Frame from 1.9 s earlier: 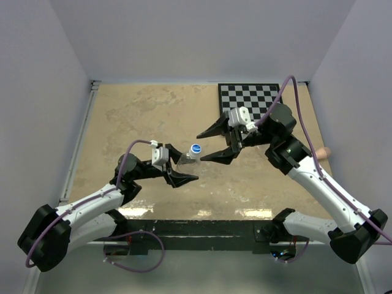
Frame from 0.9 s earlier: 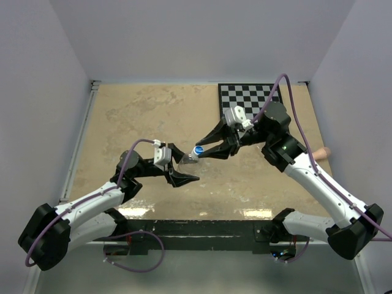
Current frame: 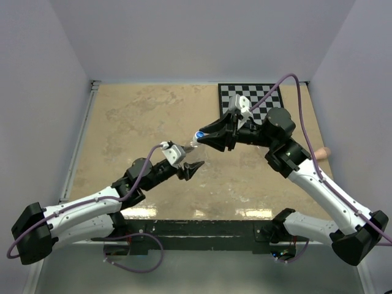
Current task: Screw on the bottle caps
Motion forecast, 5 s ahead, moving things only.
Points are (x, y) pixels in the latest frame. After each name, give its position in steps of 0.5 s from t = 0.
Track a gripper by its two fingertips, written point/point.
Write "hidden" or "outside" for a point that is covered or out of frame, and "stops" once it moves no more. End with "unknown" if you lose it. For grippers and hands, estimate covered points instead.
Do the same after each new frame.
clear bottle with blue cap: (195, 151) (195, 146) (195, 141) (194, 139) (191, 138) (189, 139) (186, 138) (177, 137) (188, 155) (190, 164) (192, 167)
robot's left gripper: (194, 148)/(203, 160) (192, 141)/(205, 150) (191, 136)/(205, 145) (191, 136)/(204, 145) (189, 134)/(202, 143) (189, 138)/(200, 149) (187, 137)/(200, 146) (179, 132)/(192, 140) (189, 149)/(196, 164) (198, 162)/(199, 178) (200, 164)/(200, 180)
robot's right gripper: (198, 137)/(200, 130) (198, 130)/(201, 125) (198, 127)/(201, 122) (196, 125)/(199, 119) (193, 125)/(196, 119) (191, 129)/(194, 122) (190, 127)/(193, 121) (192, 145)/(199, 128) (201, 158)/(201, 132) (204, 166)/(201, 147) (203, 168)/(199, 153)

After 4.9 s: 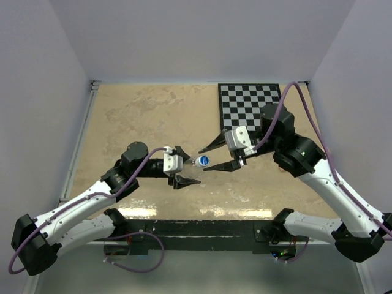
clear bottle with blue cap: (192, 167) (192, 166) (191, 154) (192, 145) (186, 138) (185, 146) (194, 160) (194, 160) (194, 154) (195, 142) (189, 134)
robot's left gripper: (200, 164)/(200, 180) (200, 162)/(201, 178) (194, 146)/(201, 162) (189, 134)/(202, 144) (183, 132)/(198, 141) (190, 143)/(198, 157) (202, 158)/(203, 175) (203, 161)/(203, 178) (199, 147)/(205, 162) (192, 136)/(205, 146) (189, 132)/(201, 142)
robot's right gripper: (204, 168)/(199, 152) (202, 164)/(199, 155) (198, 147)/(199, 138) (198, 131)/(201, 124) (196, 144)/(203, 125) (202, 158)/(202, 133) (202, 163)/(200, 143) (201, 161)/(199, 152) (199, 145)/(200, 136) (199, 127)/(203, 121) (203, 135)/(210, 120)

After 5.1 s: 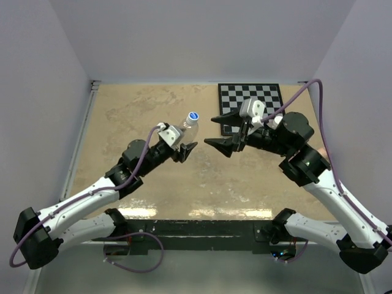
clear bottle with blue cap: (186, 132) (197, 157) (197, 159) (197, 160) (197, 154) (193, 147) (192, 149) (198, 158) (202, 161) (203, 161) (201, 154)
robot's left gripper: (186, 130)/(197, 142) (203, 156)/(203, 172) (206, 159)/(204, 175) (207, 161)/(205, 177) (199, 147)/(205, 163) (186, 141)/(198, 153) (191, 139)/(200, 153) (209, 156)/(211, 173) (214, 159)/(214, 176) (215, 160)/(214, 177) (209, 149)/(214, 165)
robot's right gripper: (205, 139)/(211, 119) (207, 162)/(206, 139) (206, 163)/(203, 146) (203, 156)/(202, 150) (199, 147)/(198, 139) (197, 138)/(198, 131) (202, 154)/(202, 133) (203, 162)/(200, 141) (204, 166)/(199, 148) (203, 162)/(201, 151) (201, 150)/(200, 141)

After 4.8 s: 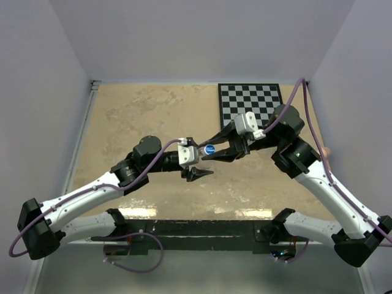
clear bottle with blue cap: (202, 159) (198, 145) (197, 148) (195, 150) (201, 160) (201, 161) (199, 152) (200, 145) (201, 142) (199, 142) (201, 155)
robot's left gripper: (211, 154)/(214, 171) (194, 140)/(206, 153) (192, 138)/(205, 148) (199, 146)/(206, 161) (210, 158)/(211, 175) (212, 161)/(212, 177) (202, 148)/(207, 164) (197, 141)/(209, 153) (194, 137)/(208, 145) (193, 135)/(205, 147) (207, 150)/(213, 166)
robot's right gripper: (201, 156)/(200, 147) (199, 137)/(200, 129) (199, 134)/(203, 124) (204, 151)/(204, 132) (206, 159)/(203, 143) (205, 160)/(203, 150) (202, 145)/(202, 135) (203, 133)/(205, 126) (205, 126)/(209, 120) (210, 133)/(219, 113) (208, 151)/(210, 127)

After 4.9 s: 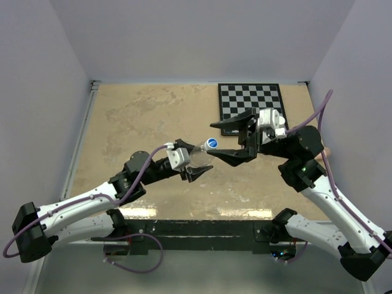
clear bottle with blue cap: (201, 154) (204, 164) (204, 165) (205, 164) (205, 163) (206, 152) (203, 146) (205, 143) (220, 139) hidden hidden
robot's left gripper: (206, 149)/(212, 165) (213, 160)/(215, 177) (215, 162)/(216, 179) (216, 161)/(217, 179) (216, 160)/(217, 177) (209, 146)/(218, 161) (202, 140)/(214, 153) (201, 140)/(213, 152) (177, 134)/(195, 147) (156, 133)/(177, 142) (142, 131)/(165, 138)
robot's right gripper: (208, 149)/(211, 124) (210, 161)/(208, 141) (209, 162)/(207, 150) (207, 163)/(204, 150) (207, 161)/(205, 150) (203, 145)/(204, 135) (203, 136)/(207, 121) (202, 134)/(204, 127) (220, 119)/(226, 115) (235, 129)/(242, 127) (238, 129)/(245, 128)

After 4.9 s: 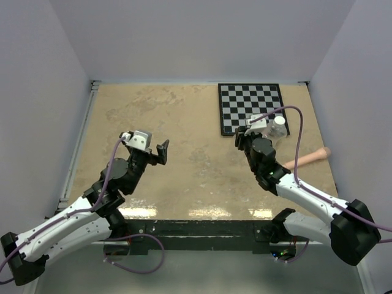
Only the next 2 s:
robot's left gripper: (145, 131)/(167, 139) (128, 129)/(153, 135) (124, 128)/(150, 134) (92, 131)/(119, 133) (83, 135)/(111, 135)
robot's right gripper: (238, 129)/(245, 128) (233, 129)/(245, 127) (232, 125)/(252, 121) (271, 109)/(299, 109) (289, 124)/(318, 125)

